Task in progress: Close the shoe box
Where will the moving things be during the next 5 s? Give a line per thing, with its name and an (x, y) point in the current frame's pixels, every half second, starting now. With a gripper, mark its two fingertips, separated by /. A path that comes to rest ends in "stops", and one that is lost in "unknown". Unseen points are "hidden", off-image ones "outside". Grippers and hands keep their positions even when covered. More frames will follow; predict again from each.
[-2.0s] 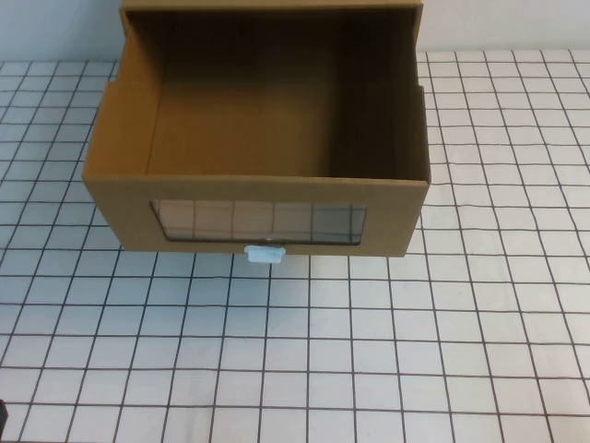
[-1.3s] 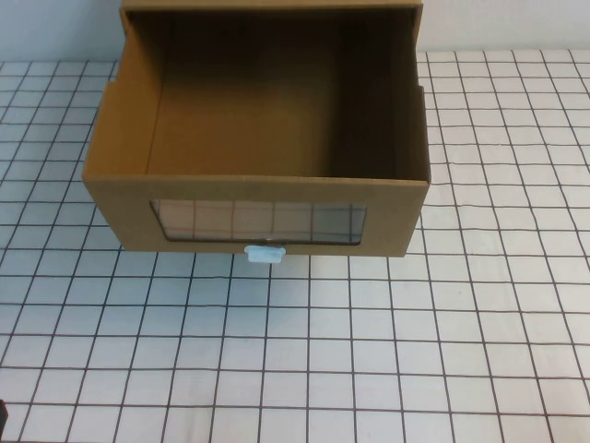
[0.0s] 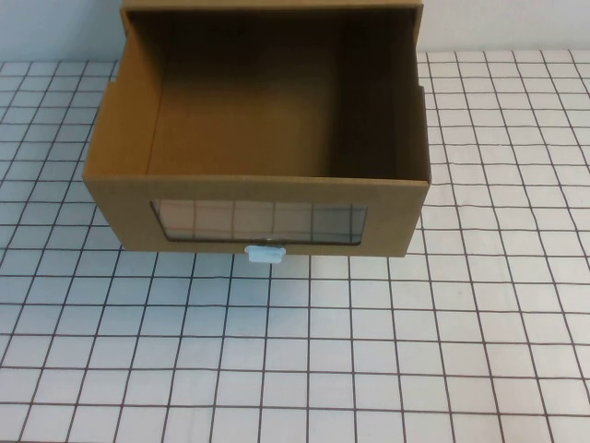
brown windowed shoe box lid: (259, 203) (259, 203) (259, 203) (259, 203) (259, 203) (259, 203) (260, 204) (260, 206) (262, 200) (269, 154) (271, 150)
robot's right gripper: outside outside outside outside outside (454, 138)/(454, 138) (232, 299)/(232, 299) (187, 261)/(187, 261) (179, 199)/(179, 199) (194, 139)/(194, 139) (199, 126)/(199, 126)

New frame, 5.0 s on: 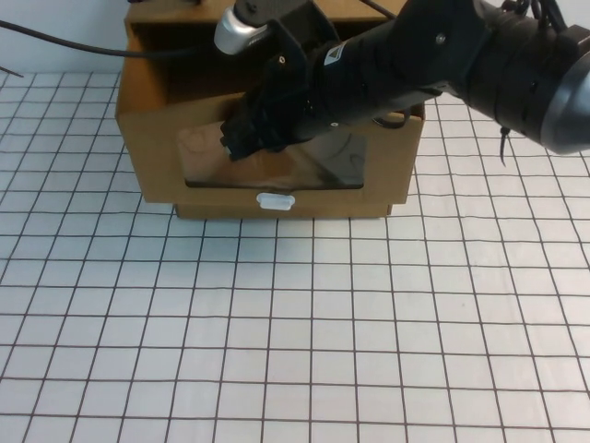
brown windowed shoe box lid: (271, 150) (270, 140) (269, 134) (274, 109) (279, 84) (279, 79) (280, 79) (280, 77) (279, 75) (278, 69) (277, 66)
robot's right gripper: (199, 126)/(199, 126) (167, 131)/(167, 131) (130, 218)/(130, 218) (174, 193)/(174, 193) (191, 105)/(191, 105) (194, 87)/(194, 87) outside (265, 45)/(265, 45) (263, 34)/(264, 34) (328, 0)/(328, 0) outside

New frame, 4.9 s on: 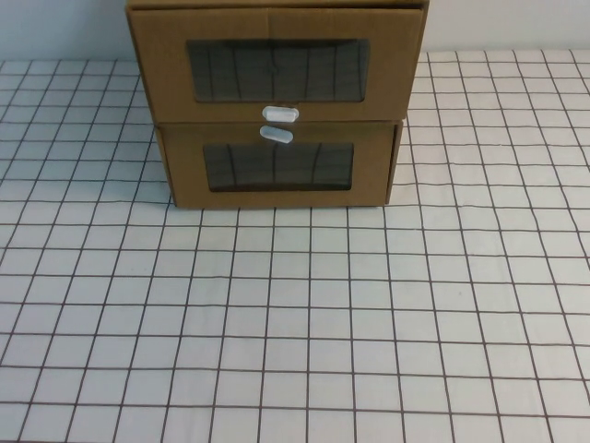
robot's right gripper: outside outside outside outside (544, 247)/(544, 247) (506, 306)/(506, 305) (486, 333)/(486, 333) (473, 364)/(473, 364) (473, 363)/(473, 363) (569, 236)/(569, 236) outside

